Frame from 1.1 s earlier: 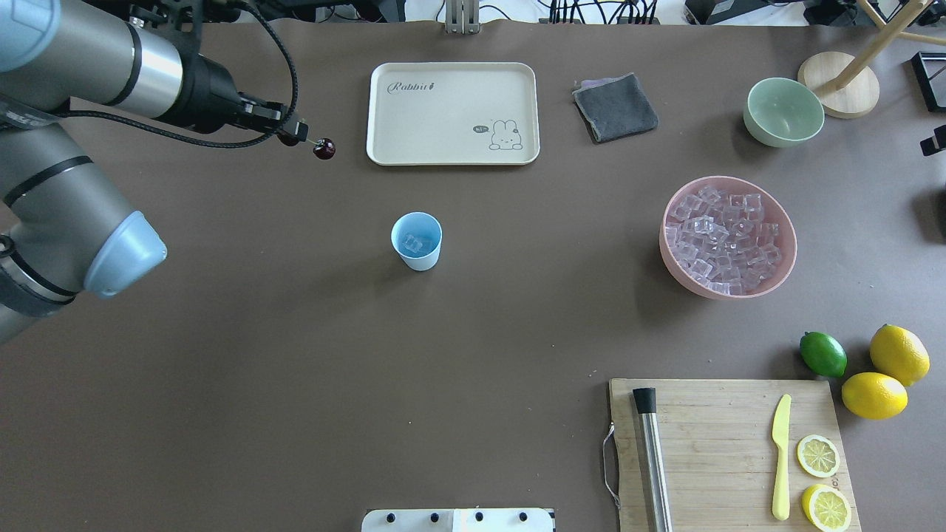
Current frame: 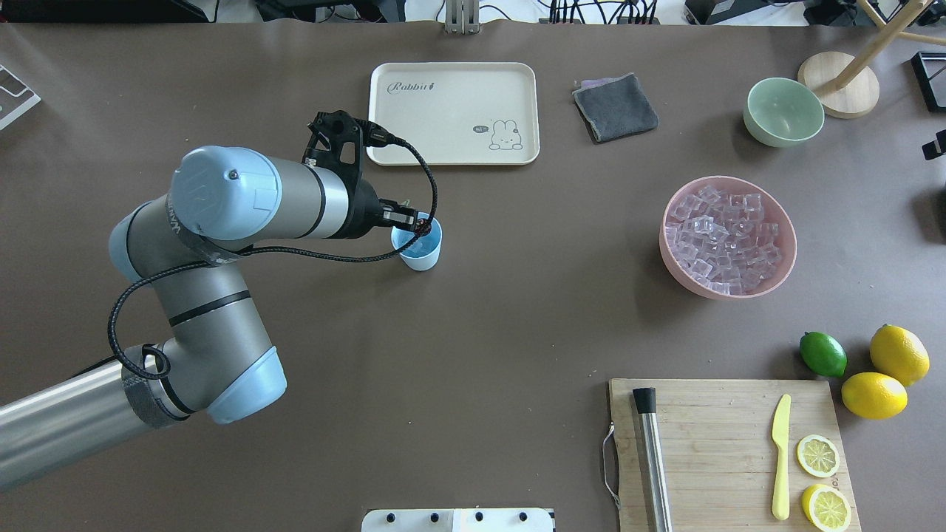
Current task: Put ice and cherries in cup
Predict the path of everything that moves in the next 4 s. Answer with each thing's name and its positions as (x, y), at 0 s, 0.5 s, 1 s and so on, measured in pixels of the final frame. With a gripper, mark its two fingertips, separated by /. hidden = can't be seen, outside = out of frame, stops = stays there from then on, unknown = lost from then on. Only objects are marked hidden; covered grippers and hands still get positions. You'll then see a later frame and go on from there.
robot's left gripper: (399, 211)/(413, 215) (393, 207)/(420, 215) (337, 172)/(388, 187) (189, 114)/(238, 126) (40, 93)/(94, 104) outside outside outside outside
robot's right gripper: (928, 152)/outside (927, 150)/outside (928, 149)/outside (941, 157)/outside outside stops

